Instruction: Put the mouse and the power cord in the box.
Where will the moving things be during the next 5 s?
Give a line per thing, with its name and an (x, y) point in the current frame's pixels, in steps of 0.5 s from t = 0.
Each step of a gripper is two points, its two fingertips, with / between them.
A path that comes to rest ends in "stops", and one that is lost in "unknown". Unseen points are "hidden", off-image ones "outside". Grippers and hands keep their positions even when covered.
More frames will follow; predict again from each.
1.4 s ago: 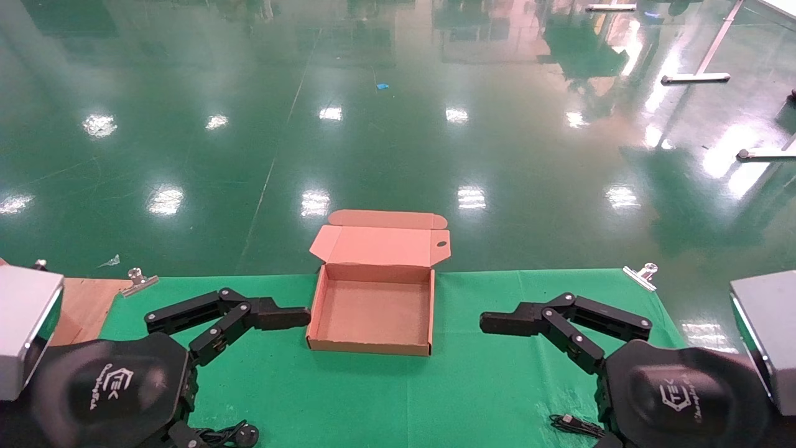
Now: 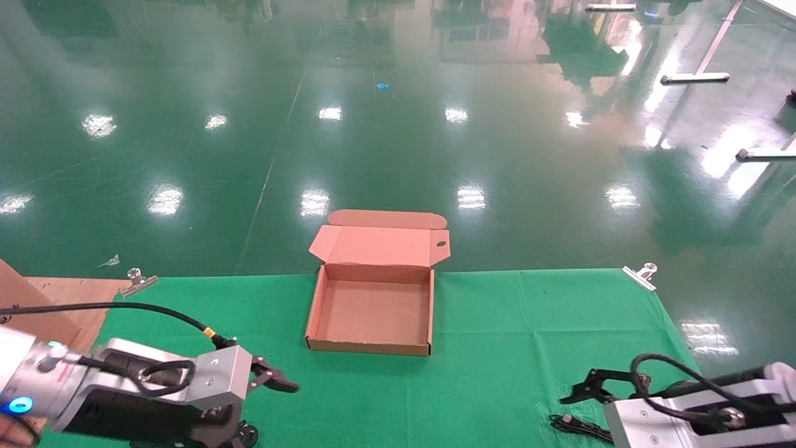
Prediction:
black power cord: (216, 438) (216, 438) (216, 438) (216, 438) (216, 438) (216, 438) (216, 438) (219, 434) (221, 432) (256, 332) (290, 233)
black wired mouse: (599, 434) (599, 434) (599, 434) (599, 434) (599, 434) (599, 434) (599, 434) (599, 434) (602, 437) (539, 346) (476, 255)
robot's left gripper: outside/(294, 396) outside/(220, 415) outside/(206, 418) outside/(209, 419) outside/(212, 419) outside/(210, 419) outside/(203, 424) outside/(204, 437) (210, 441)/(211, 428) (248, 341)/(249, 330) (282, 217)/(283, 207)
robot's right gripper: outside/(560, 419) outside/(592, 398) (608, 447)/(586, 394) (607, 441)/(588, 389) outside/(587, 409) outside/(582, 411) outside/(579, 411) outside/(582, 428) (583, 435)/(580, 428) (523, 347)/(521, 343) (445, 229)/(444, 225)

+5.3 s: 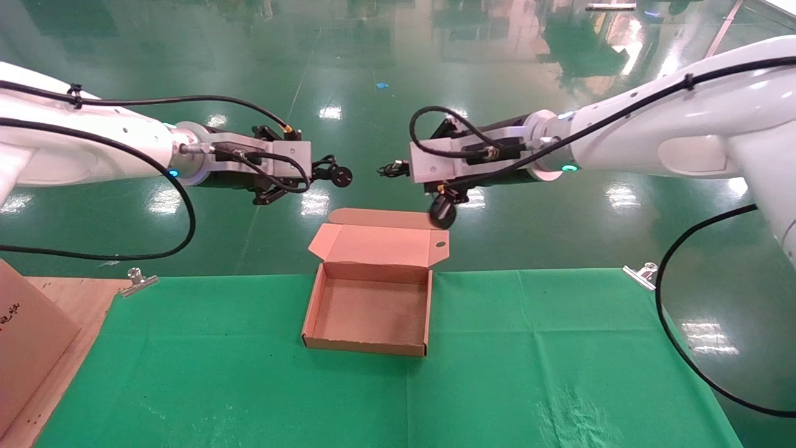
black power cord: (311, 173) (361, 232) (377, 274) (357, 284) (357, 285) (353, 286) stops
black wired mouse: (438, 200) (454, 218) (468, 239) (464, 262) (436, 279) (403, 292) (371, 305) (368, 312) (366, 319) stops
robot's left gripper: (294, 193)/(294, 182) (340, 221)/(340, 211) (366, 279)/(367, 270) (344, 280)/(346, 268) (337, 279)/(339, 255) (296, 275)/(293, 238) (288, 278)/(283, 238) (288, 278)/(283, 237) (297, 281)/(290, 241) (329, 287)/(312, 245) (343, 286)/(320, 240)
robot's right gripper: (422, 196)/(421, 192) (425, 203)/(425, 198) (453, 218)/(452, 213) (453, 231)/(452, 227) (428, 230)/(427, 226) (380, 247)/(379, 243) (356, 285)/(355, 280) (357, 294)/(356, 289) (357, 306)/(353, 289) (350, 348)/(353, 306) (364, 370)/(377, 308)

